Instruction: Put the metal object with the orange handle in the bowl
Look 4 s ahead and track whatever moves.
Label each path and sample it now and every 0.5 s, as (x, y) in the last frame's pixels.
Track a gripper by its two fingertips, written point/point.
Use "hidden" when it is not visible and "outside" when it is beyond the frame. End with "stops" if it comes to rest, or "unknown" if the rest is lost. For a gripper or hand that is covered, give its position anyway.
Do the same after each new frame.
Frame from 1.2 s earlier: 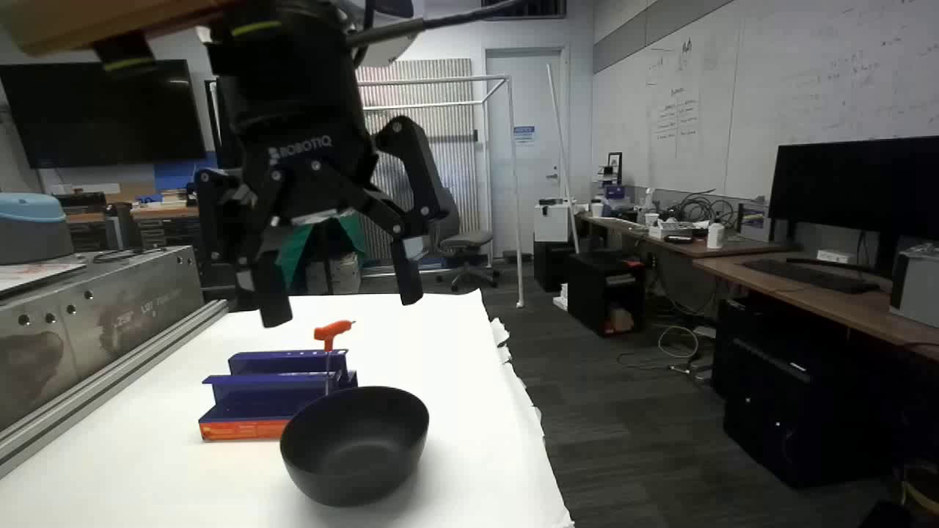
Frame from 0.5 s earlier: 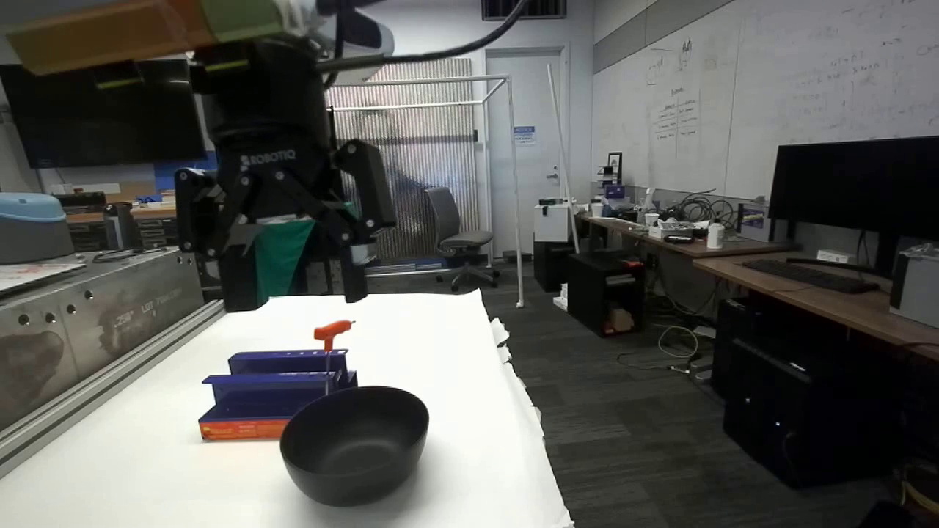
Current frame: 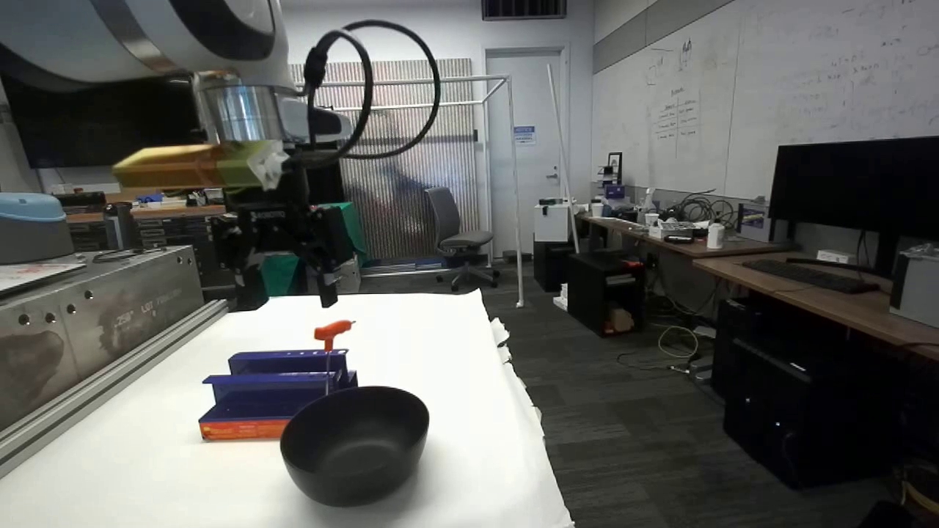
metal hex key with orange T-handle: (330, 364) (330, 364) (330, 364) (330, 364) (324, 352) (326, 359) (331, 373) (337, 387) (351, 409)
gripper: (328, 306)/(262, 306) (343, 332)/(287, 333) (343, 341)/(291, 344) (342, 339)/(319, 341) (333, 337)/(319, 338) (300, 261)/(284, 264) (316, 277)/(298, 282) (342, 335)/(325, 339) (351, 364)/(330, 369)

